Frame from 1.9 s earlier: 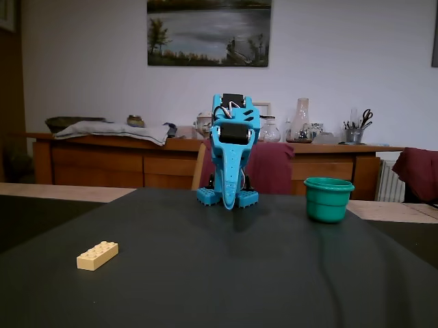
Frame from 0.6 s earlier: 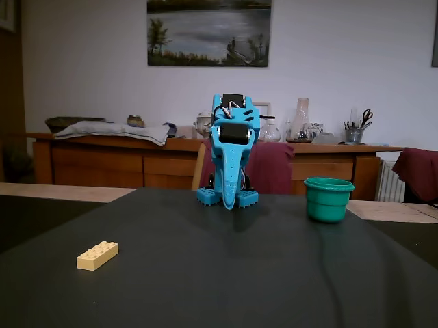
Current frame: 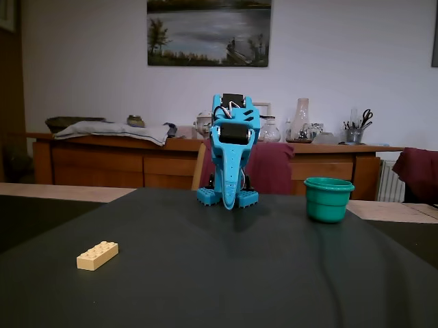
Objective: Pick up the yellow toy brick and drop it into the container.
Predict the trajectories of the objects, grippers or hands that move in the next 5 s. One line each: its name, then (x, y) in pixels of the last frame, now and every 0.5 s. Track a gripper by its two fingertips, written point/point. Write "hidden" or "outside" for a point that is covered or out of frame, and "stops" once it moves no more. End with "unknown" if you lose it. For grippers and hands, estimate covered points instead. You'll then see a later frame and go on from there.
yellow toy brick: (97, 256) (97, 256) (97, 256) (97, 256) (97, 256) (97, 256) (97, 256) (97, 256) (97, 256) (96, 256) (109, 248)
gripper: (230, 203)/(230, 203) (236, 180)/(236, 180) (286, 128)/(286, 128) (198, 188)/(198, 188) (98, 179)/(98, 179) (117, 206)/(117, 206) (92, 205)/(125, 213) (86, 223)/(119, 232) (83, 245)/(116, 253) (74, 257)/(108, 267) (76, 257)/(84, 260)

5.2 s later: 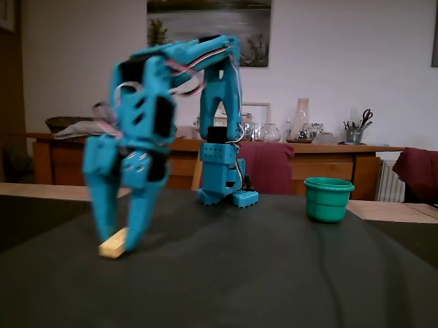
yellow toy brick: (117, 243) (262, 147) (331, 143) (340, 154) (340, 156) hidden hidden hidden hidden hidden hidden
gripper: (98, 251)/(105, 253) (252, 153)/(260, 153) (324, 147)/(330, 146) (335, 159)/(340, 159) (333, 159)/(338, 159) (333, 159)/(339, 159) (340, 27)/(340, 27) (240, 10)/(240, 10) (234, 146)/(234, 146) (233, 195)/(233, 195) (233, 198)/(233, 198)

